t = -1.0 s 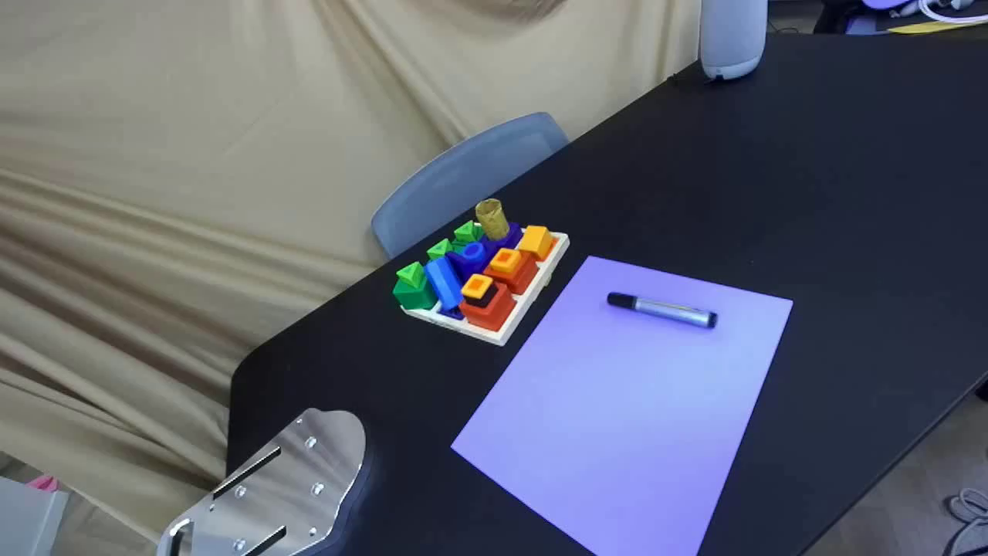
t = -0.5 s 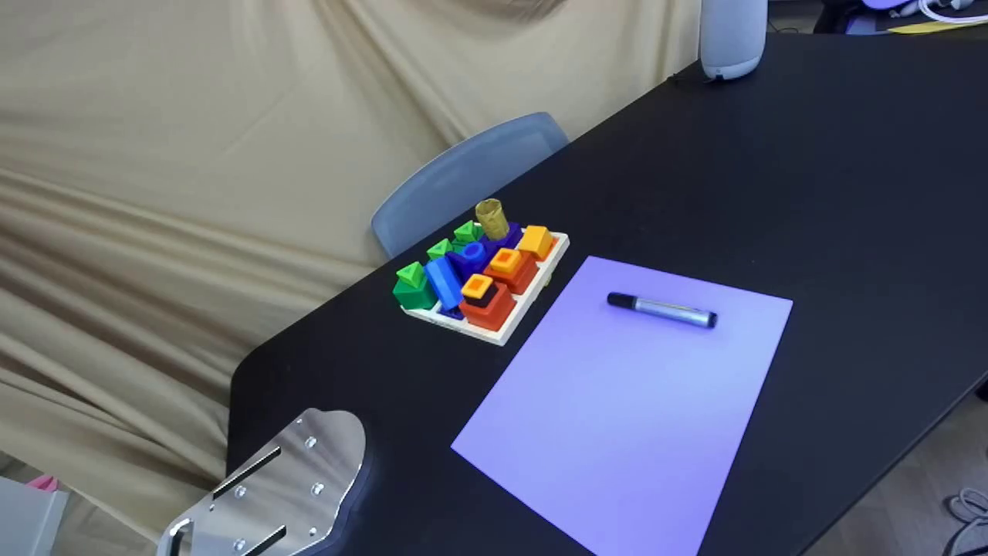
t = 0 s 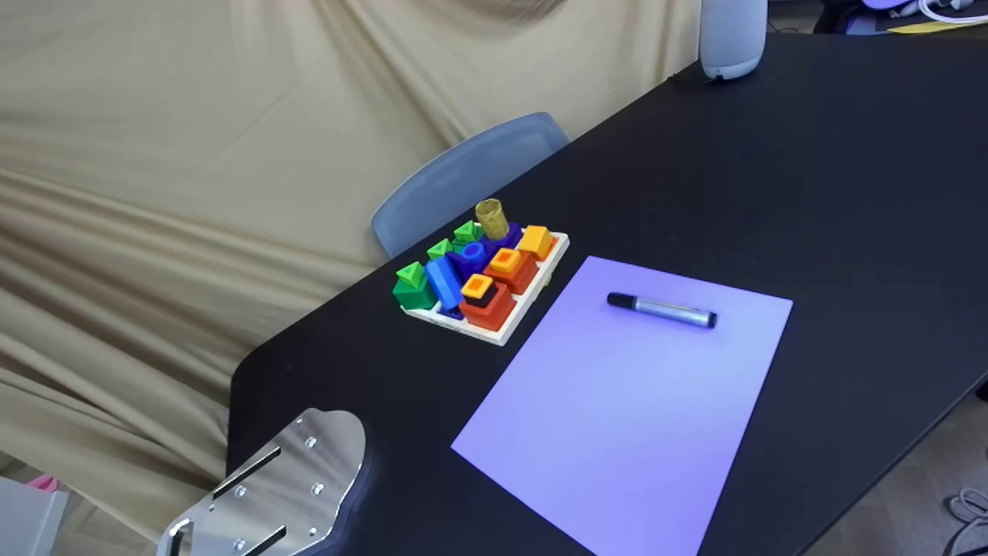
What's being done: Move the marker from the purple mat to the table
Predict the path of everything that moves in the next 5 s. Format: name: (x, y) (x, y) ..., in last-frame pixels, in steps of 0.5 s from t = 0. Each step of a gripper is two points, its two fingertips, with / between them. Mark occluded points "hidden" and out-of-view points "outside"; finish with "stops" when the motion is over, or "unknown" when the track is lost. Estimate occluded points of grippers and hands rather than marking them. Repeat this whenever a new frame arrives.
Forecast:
black robot gripper: outside outside (704, 2)/(709, 37) (670, 63)/(676, 99) (666, 190)/(671, 213) (690, 263)/(694, 278) (687, 291)/(690, 295) (683, 296)/(686, 293) (664, 322)/(669, 305) (650, 324)/(656, 304) (639, 303)/(643, 290)

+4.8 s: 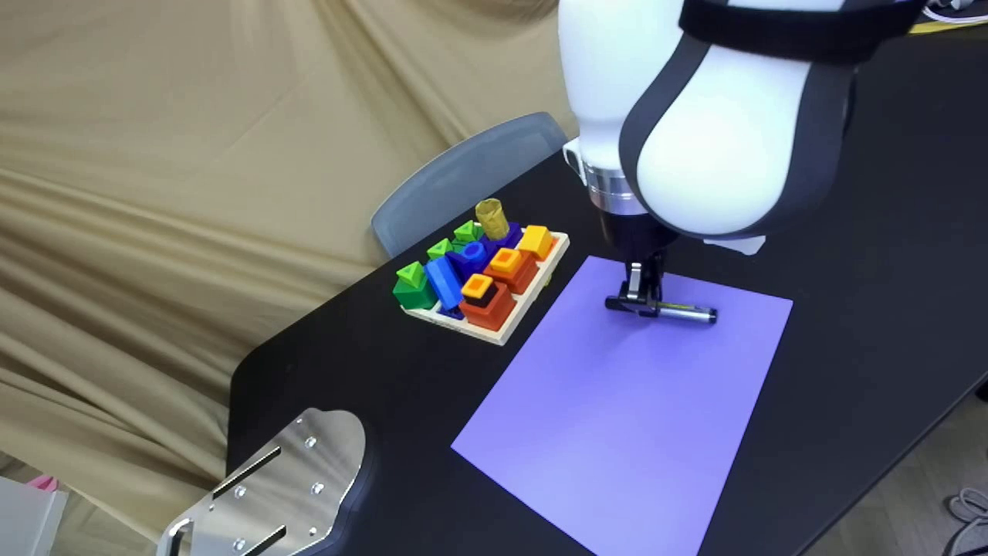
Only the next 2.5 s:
gray marker with black cap: (661, 309) (641, 279) (648, 222) (651, 201) (648, 215) (647, 222)
black robot gripper: (647, 315)/(651, 303) (626, 284)/(631, 272) (632, 224)/(639, 213) (636, 202)/(644, 191) (629, 212)/(651, 199) (615, 211)/(660, 190)

